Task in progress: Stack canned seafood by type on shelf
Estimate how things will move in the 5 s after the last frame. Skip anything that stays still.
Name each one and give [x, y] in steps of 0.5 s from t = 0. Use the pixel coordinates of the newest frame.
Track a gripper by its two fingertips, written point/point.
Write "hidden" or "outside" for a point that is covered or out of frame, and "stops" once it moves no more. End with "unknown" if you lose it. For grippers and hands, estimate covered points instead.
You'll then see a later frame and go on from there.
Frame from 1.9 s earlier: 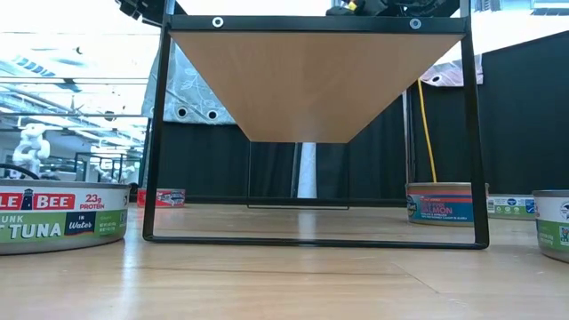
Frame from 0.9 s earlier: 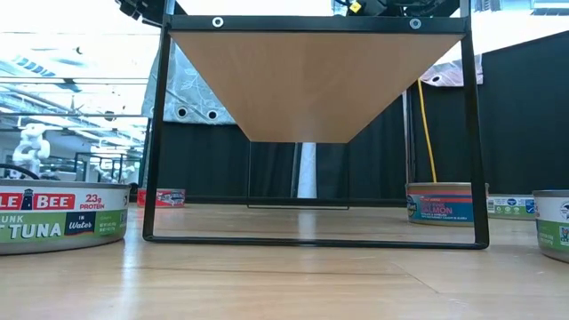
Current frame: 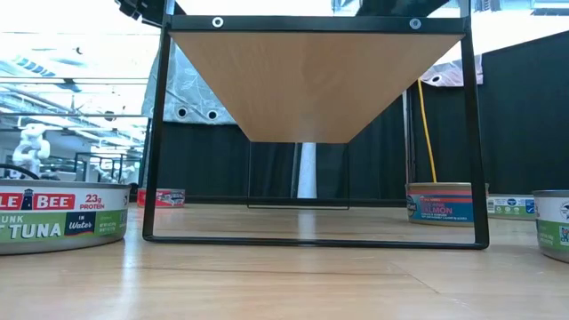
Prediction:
robot's left gripper: [196, 34]/[198, 33] [177, 50]/[181, 46] [177, 50]/[181, 46] [175, 57]/[179, 54] stops
robot's right gripper: [336, 35]/[347, 61] [439, 30]/[446, 60] [480, 126]/[500, 141] [490, 162]/[509, 162] [503, 182]/[511, 179] [503, 186]/[504, 186] [499, 186]/[499, 186] [499, 196]/[499, 196] [494, 192]/[494, 192] [491, 192]/[491, 192] [483, 194]/[483, 194]

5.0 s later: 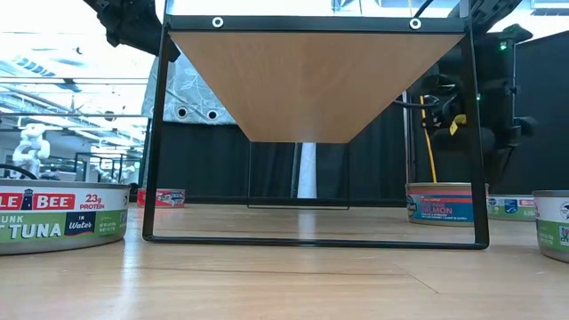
robot's right gripper: [483, 194]/[483, 194] [481, 196]/[481, 196] [481, 186]/[481, 186] [475, 187]/[475, 187] [483, 193]/[483, 193] [476, 193]/[476, 193] [474, 194]/[474, 194] [471, 193]/[471, 193] [458, 188]/[458, 188] [456, 187]/[456, 187] [462, 194]/[462, 194]

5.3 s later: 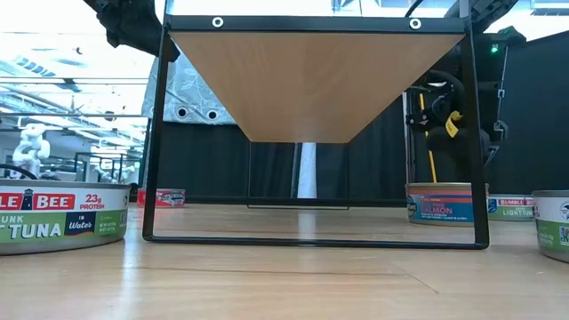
green and white tuna can: [509, 207] [509, 206] [507, 199] [505, 191] [514, 204] stops
robot's right gripper: [460, 194]/[460, 194] [460, 196]/[460, 196] [453, 199]/[453, 199] [453, 210]/[453, 210] [444, 204]/[444, 204] [524, 151]/[524, 151] [550, 180]/[550, 180] [548, 194]/[548, 194] [542, 186]/[542, 186] [542, 196]/[542, 196] [533, 189]/[533, 189]

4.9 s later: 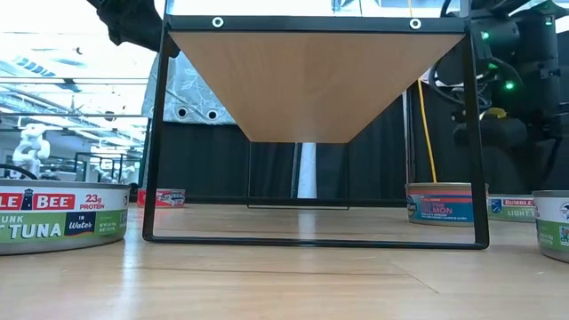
green and white tuna can: [513, 207] [513, 207] [514, 207] [527, 198] [544, 187] hidden hidden hidden hidden [567, 181] hidden
robot's left gripper: [176, 54]/[178, 50] [176, 55]/[177, 51] [176, 55]/[178, 50] [176, 55]/[177, 51] [176, 55]/[177, 51] [176, 55]/[177, 51] [176, 54]/[177, 49] [183, 40]/[183, 35] [185, 36]/[185, 30] stops
robot's right gripper: [531, 190]/[531, 190] [545, 188]/[545, 188] [548, 196]/[548, 196] [556, 203]/[556, 203] [564, 218]/[564, 218] [552, 172]/[553, 172] outside outside outside outside outside

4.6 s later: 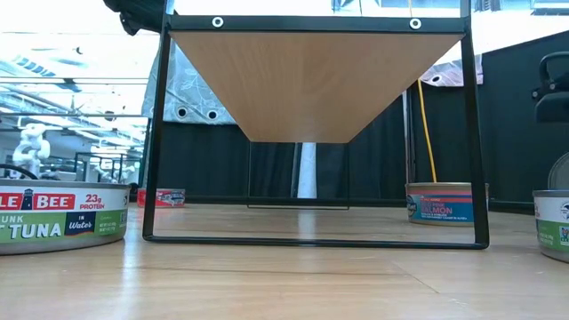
green and white tuna can: [567, 181] hidden hidden hidden [300, 21] hidden hidden hidden hidden hidden hidden
robot's left gripper: [185, 36]/[185, 30] [185, 36]/[185, 30] [187, 36]/[188, 32] [186, 37]/[187, 33] [186, 38]/[187, 33] [182, 43]/[183, 39] [182, 43]/[182, 39] [182, 43]/[182, 39] [174, 28]/[174, 21] outside [24, 77]/outside
robot's right gripper: outside [542, 103]/[561, 106] outside outside [290, 48]/[295, 65] [304, 71]/[312, 88] [306, 70]/[316, 92] [311, 71]/[329, 105] [354, 33]/[368, 68] outside/[430, 23] outside/[461, 16]

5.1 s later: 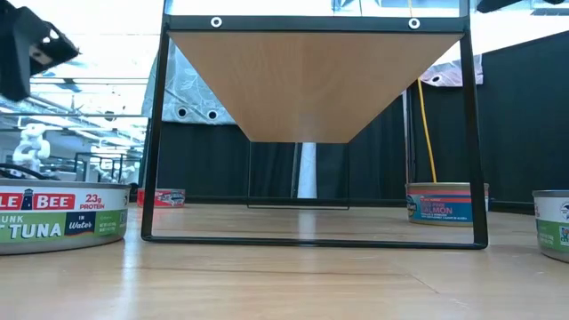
green and white tuna can: [39, 216] [39, 216] [39, 216] [40, 215] [42, 212] [43, 210] [29, 191] [4, 166] stops
robot's left gripper: [22, 99]/outside [10, 135]/outside outside outside outside outside outside outside outside outside outside
robot's right gripper: outside/[468, 13] outside/[478, 6] outside/[478, 7] outside/[477, 7] outside/[477, 7] outside/[478, 7] outside/[478, 7] outside/[478, 7] outside/[478, 7] outside/[478, 10] outside/[478, 13]

